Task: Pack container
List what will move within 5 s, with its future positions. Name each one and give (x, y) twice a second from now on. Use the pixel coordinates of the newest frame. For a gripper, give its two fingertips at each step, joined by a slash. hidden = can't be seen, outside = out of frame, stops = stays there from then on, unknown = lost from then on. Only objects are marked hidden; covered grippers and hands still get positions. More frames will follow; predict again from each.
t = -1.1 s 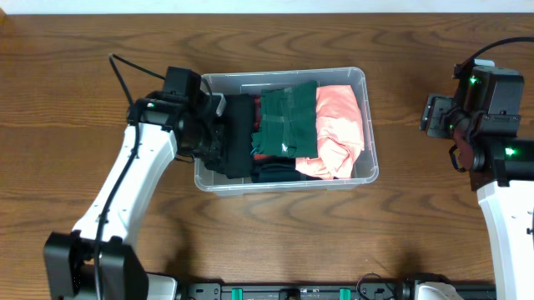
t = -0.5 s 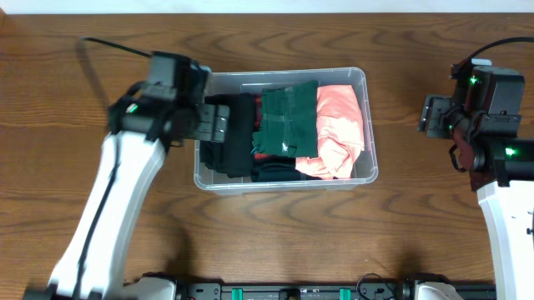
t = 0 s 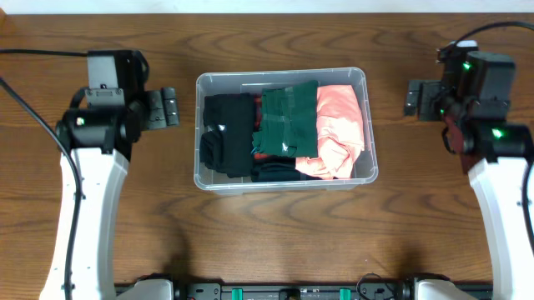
robot's left gripper: (119, 107)/(167, 104) (104, 123)/(156, 118) (116, 192)/(169, 191) (125, 219)/(176, 219) (125, 220)/(176, 219) (126, 220)/(176, 219) (126, 220)/(176, 219) (126, 220)/(176, 219) (131, 216)/(179, 215) (154, 174)/(198, 179) (148, 168)/(192, 170)
robot's right gripper: (409, 86)/(458, 85) (419, 103)/(472, 105) (418, 186)/(471, 189) (410, 211)/(460, 213) (410, 211)/(461, 214) (401, 174)/(450, 174) (393, 167)/(439, 167) stops

